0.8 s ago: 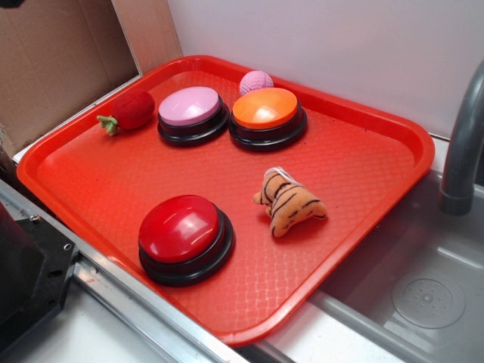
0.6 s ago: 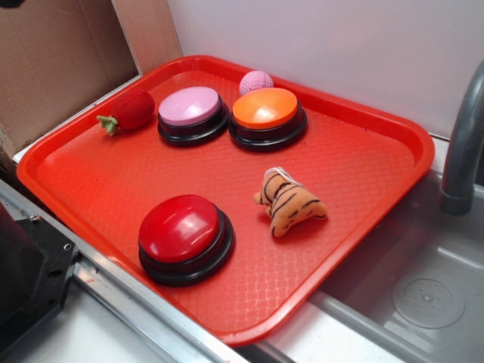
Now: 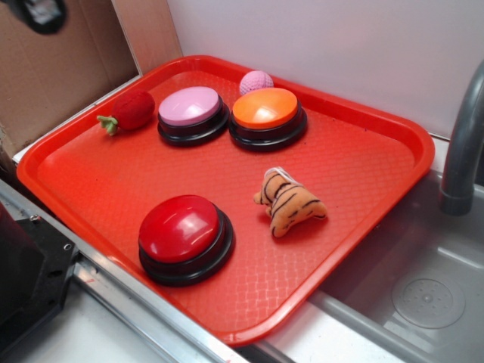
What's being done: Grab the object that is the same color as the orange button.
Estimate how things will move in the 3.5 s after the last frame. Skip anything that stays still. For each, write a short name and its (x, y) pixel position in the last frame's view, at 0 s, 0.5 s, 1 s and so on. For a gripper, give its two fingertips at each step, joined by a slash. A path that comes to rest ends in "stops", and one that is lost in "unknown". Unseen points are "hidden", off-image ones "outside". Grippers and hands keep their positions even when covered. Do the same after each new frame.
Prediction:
orange striped plush tiger: (290, 203) (291, 203) (293, 206) (295, 209) (300, 211) (305, 212) (271, 160) (200, 89)
robot's right gripper: (34, 4)/(64, 28) (176, 40)/(179, 82) (275, 117)/(251, 161) (326, 169)/(293, 210) (329, 194)/(297, 229) (322, 201)/(300, 225) (285, 155)/(274, 180) (201, 84)/(208, 101)

